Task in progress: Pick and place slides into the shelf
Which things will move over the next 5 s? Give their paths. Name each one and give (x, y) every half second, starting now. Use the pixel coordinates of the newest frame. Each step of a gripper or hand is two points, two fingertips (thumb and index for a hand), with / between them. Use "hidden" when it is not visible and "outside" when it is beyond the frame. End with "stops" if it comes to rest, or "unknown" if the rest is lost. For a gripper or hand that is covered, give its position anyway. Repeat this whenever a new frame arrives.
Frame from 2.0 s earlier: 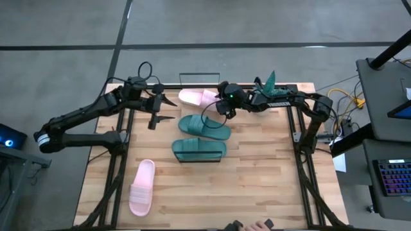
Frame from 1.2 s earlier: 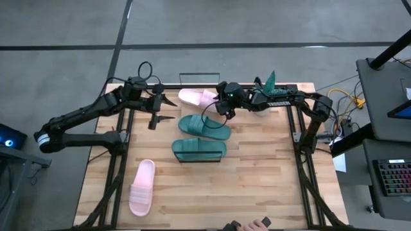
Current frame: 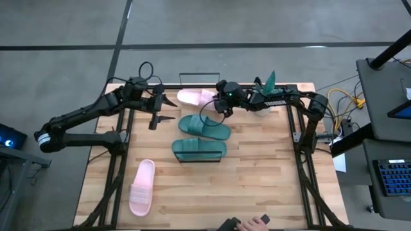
human hand: (239, 230)/(236, 223) (243, 229)/(239, 219) (243, 228)/(237, 217) (243, 227)/(236, 215) (244, 227)/(238, 215) (246, 227)/(240, 215) outside outside outside outside outside
robot's right gripper: (213, 99)/(213, 97) (214, 92)/(214, 92) (214, 93)/(214, 93) (212, 88)/(212, 88) (214, 90)/(214, 90) (218, 91)/(217, 87) (213, 107)/(212, 102) (214, 125)/(209, 119) (209, 127)/(205, 121) (204, 125)/(200, 120) (204, 124)/(200, 121)

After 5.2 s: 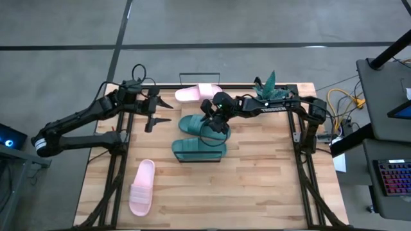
robot's left gripper: (172, 107)/(171, 117) (172, 108)/(171, 118) (172, 108)/(171, 118) (172, 108)/(171, 118) (172, 108)/(171, 118) (172, 107)/(171, 118) (172, 107)/(171, 118) (172, 107)/(171, 117) (165, 129)/(167, 135) (147, 168)/(150, 173) (144, 178)/(146, 186)
robot's right gripper: (203, 124)/(201, 121) (201, 124)/(201, 123) (200, 124)/(200, 124) (198, 123)/(198, 123) (196, 124)/(196, 124) (196, 126)/(196, 126) (199, 123)/(197, 120) (203, 109)/(201, 105) (215, 96)/(215, 91) (219, 99)/(218, 94) (219, 99)/(219, 95)

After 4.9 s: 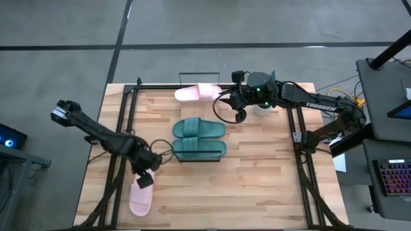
pink slide sandal: (142, 188) (143, 189) (143, 192) (142, 192) (134, 178) (143, 161) (152, 139) (159, 127) (165, 125) (170, 130) (174, 131)
robot's left gripper: (143, 176)/(146, 184) (141, 187)/(143, 195) (144, 194)/(144, 198) (143, 197)/(143, 197) (137, 183)/(137, 183) (141, 163)/(141, 163) (151, 147)/(151, 147) (157, 123)/(157, 123) (161, 125)/(161, 125) (168, 130)/(168, 130) (171, 133)/(171, 133)
robot's right gripper: (219, 99)/(219, 95) (219, 99)/(219, 95) (219, 99)/(219, 95) (219, 99)/(219, 95) (219, 99)/(219, 95) (216, 103)/(215, 100) (214, 132)/(212, 130) (201, 130)/(197, 129) (196, 128)/(194, 131) (195, 128)/(192, 132) (193, 133)/(193, 133)

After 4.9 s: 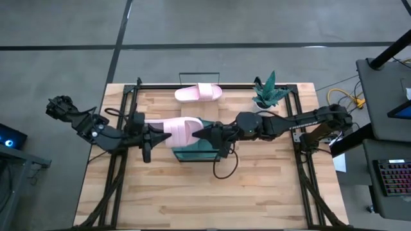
pink slide sandal: (173, 132) (179, 128) (188, 105) (195, 99) (198, 104) (199, 105) (201, 105) (202, 108) stops
robot's left gripper: (171, 133)/(171, 133) (172, 130)/(173, 134) (165, 118)/(168, 128) (159, 114)/(162, 124) (155, 112)/(158, 122) (156, 113)/(160, 123) (157, 114)/(160, 124) (157, 115)/(161, 124) (158, 116)/(162, 125) (158, 115)/(161, 125) (165, 134)/(165, 143)
robot's right gripper: (193, 132)/(192, 134) (196, 125)/(196, 125) (208, 104)/(208, 103) (219, 98)/(219, 97) (216, 101)/(216, 101) (216, 102)/(216, 102) (219, 105)/(219, 104) (221, 111)/(218, 106) (223, 113)/(220, 106) (226, 110)/(224, 102) (229, 92)/(232, 83)

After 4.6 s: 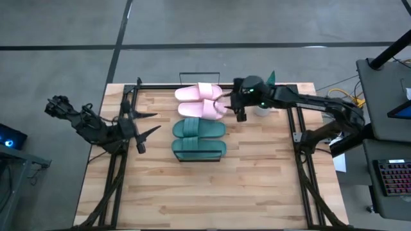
robot's left gripper: (157, 114)/(160, 124) (169, 132)/(170, 141) (166, 123)/(166, 123) (155, 124)/(155, 124) (158, 126)/(158, 126) (158, 125)/(158, 125) (159, 130)/(159, 130) (162, 132)/(162, 132) stops
robot's right gripper: (225, 107)/(224, 98) (230, 91)/(233, 82) (230, 94)/(232, 86) (230, 98)/(233, 89) (235, 119)/(235, 111) (249, 132)/(250, 125) (256, 137)/(256, 137) (257, 136)/(257, 136) (257, 138)/(257, 138) (259, 132)/(259, 132) (258, 134)/(258, 134)

